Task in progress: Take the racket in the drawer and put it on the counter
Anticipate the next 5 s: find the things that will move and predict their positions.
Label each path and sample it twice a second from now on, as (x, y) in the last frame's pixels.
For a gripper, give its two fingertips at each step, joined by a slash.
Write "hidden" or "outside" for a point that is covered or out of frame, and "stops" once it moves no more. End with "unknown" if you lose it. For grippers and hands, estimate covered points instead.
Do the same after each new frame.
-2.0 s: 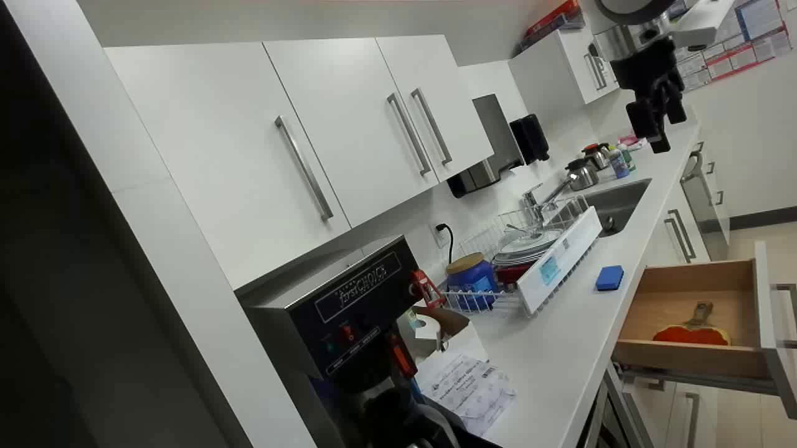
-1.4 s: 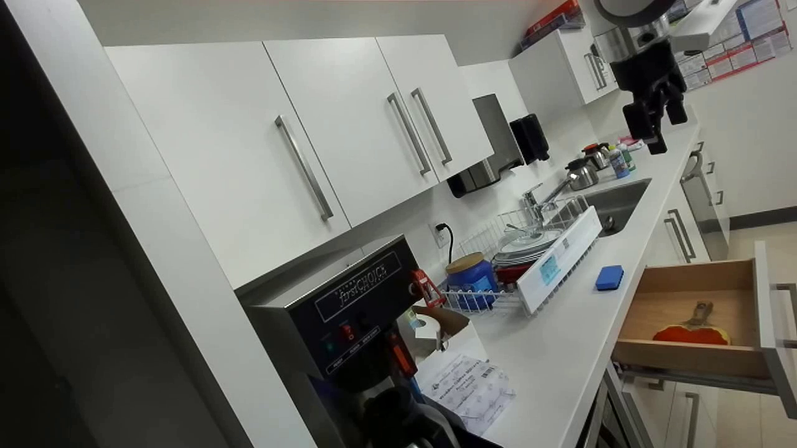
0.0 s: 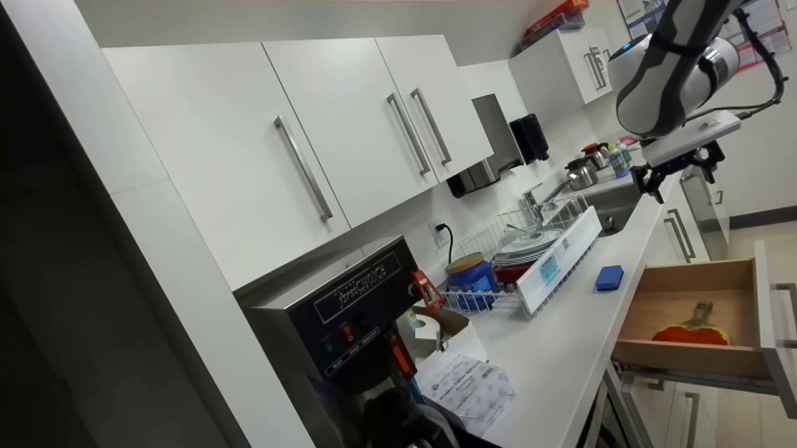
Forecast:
gripper: (706, 182)/(661, 201) (703, 217)/(655, 225) (699, 256)/(657, 253) (710, 281)/(669, 277) (715, 283)/(673, 279) (724, 298)/(681, 296) (726, 308)/(685, 306) (726, 315)/(685, 313) (714, 318)/(686, 316) (703, 316)/(690, 315) (712, 308)/(699, 308)

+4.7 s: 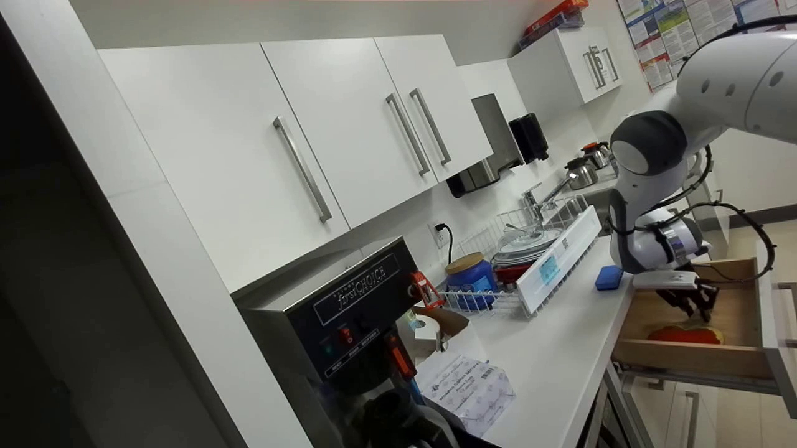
red table tennis racket: (686, 335) (689, 311) (675, 291) (660, 271) (644, 267) (638, 270) (599, 277) (581, 296) (566, 318) (551, 337) (549, 346)
gripper: (708, 318)/(695, 317) (713, 292)/(700, 291) (705, 265)/(692, 265) (688, 249)/(674, 249) (661, 250)/(648, 250) (658, 253)/(644, 252) (614, 258)/(601, 257) (588, 278)/(576, 277) (579, 297)/(567, 296) (568, 316)/(557, 315) (568, 322)/(554, 320)

